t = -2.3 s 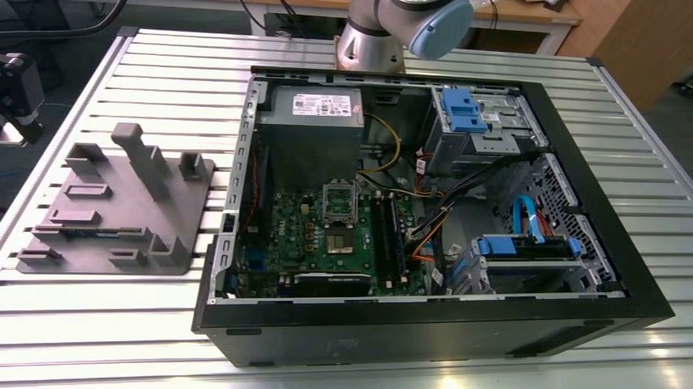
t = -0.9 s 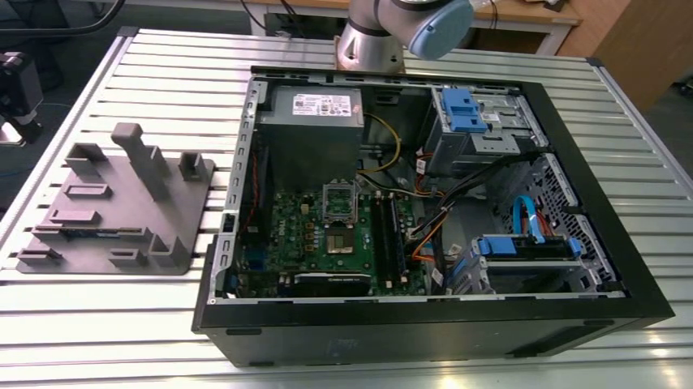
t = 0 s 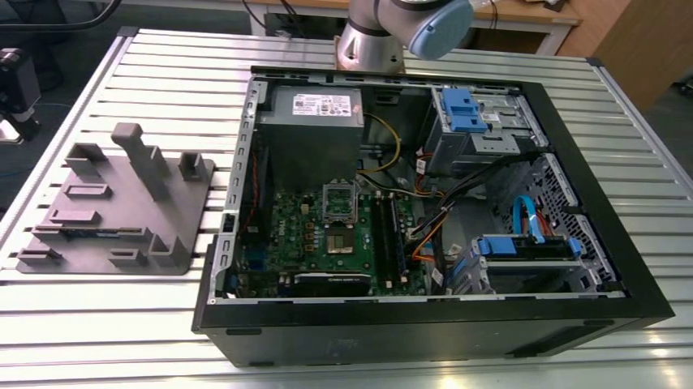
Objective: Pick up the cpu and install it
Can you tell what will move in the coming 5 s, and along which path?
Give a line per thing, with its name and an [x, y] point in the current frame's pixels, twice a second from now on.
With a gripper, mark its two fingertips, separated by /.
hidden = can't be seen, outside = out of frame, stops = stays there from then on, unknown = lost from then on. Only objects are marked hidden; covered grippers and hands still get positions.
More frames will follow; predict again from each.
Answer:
square silver CPU: [4, 132] [4, 131] [3, 130] [2, 129] [6, 129] [10, 129] [14, 129] [17, 129] [17, 128] [14, 124] [7, 116]
gripper: [34, 152]/outside [33, 151]/outside [31, 149]/outside [30, 149]/outside [30, 149]/outside [31, 149]/outside [38, 149]/[3, 148] [46, 149]/[11, 148] [46, 149]/[12, 148] [44, 146]/[9, 145] [36, 137]/outside

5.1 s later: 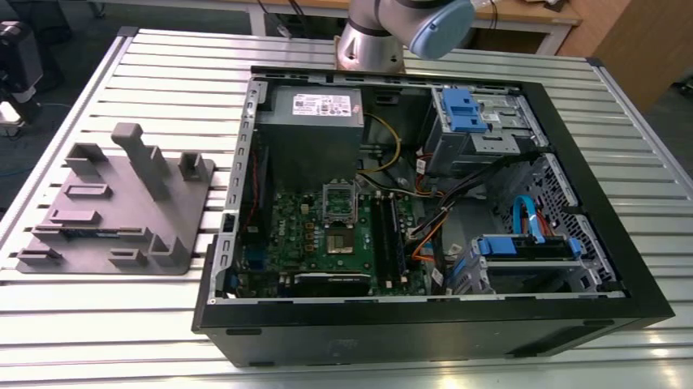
square silver CPU: [5, 115] [1, 107] [0, 105] [1, 105] [2, 105] [8, 104] [15, 104] [21, 104] [26, 105] [24, 103] [22, 100]
gripper: [34, 135]/outside [27, 127]/outside [26, 125]/outside [26, 125]/outside [28, 125]/outside [34, 125]/outside [43, 125]/[6, 125] [51, 125]/[14, 125] [55, 125]/[18, 125] [54, 124]/[17, 123] [50, 119]/[12, 118]

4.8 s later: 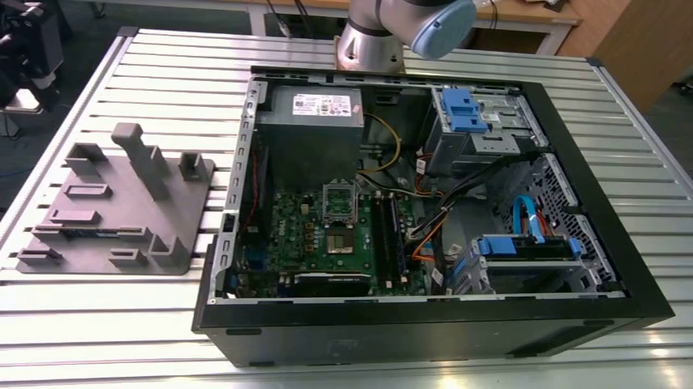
square silver CPU: [23, 102] [20, 98] [24, 97] [32, 97] [44, 97] [56, 98] [69, 99] [82, 99] [96, 100] [113, 101] [130, 102]
gripper: [52, 121]/[15, 121] [49, 117]/[11, 117] [51, 117]/[13, 116] [61, 117]/[23, 116] [72, 117]/[34, 117] [84, 117]/[46, 117] [96, 118]/[59, 117] [109, 118]/[72, 117] [122, 118]/[85, 117] [135, 118]/[98, 118] [155, 119]/[119, 118]

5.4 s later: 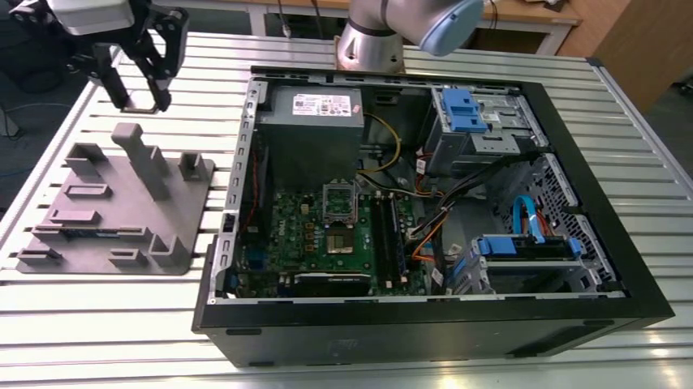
square silver CPU: [140, 102] [154, 102] [168, 103] [180, 103] [193, 103] [205, 104] [218, 105] [231, 105] [244, 106] [257, 106] [270, 107]
gripper: [164, 119]/[128, 118] [177, 119]/[141, 118] [192, 119]/[156, 119] [204, 120]/[168, 119] [215, 120]/[180, 119] [228, 120]/[193, 119] [240, 120]/[205, 119] [253, 120]/[218, 119] [267, 120]/[232, 120] [279, 120]/[245, 120] [291, 121]/[257, 120]

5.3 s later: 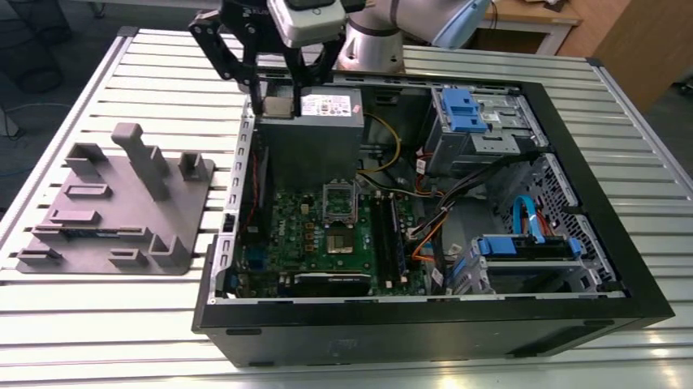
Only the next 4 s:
square silver CPU: [278, 107] [289, 108] [301, 108] [312, 109] [323, 110] [335, 111] [346, 111] [360, 111] [374, 112]
gripper: [298, 121]/[264, 120] [309, 121]/[275, 120] [320, 121]/[286, 120] [332, 121]/[298, 121] [343, 121]/[309, 121] [354, 122]/[320, 121] [365, 122]/[332, 121] [378, 122]/[345, 121] [393, 122]/[360, 122]

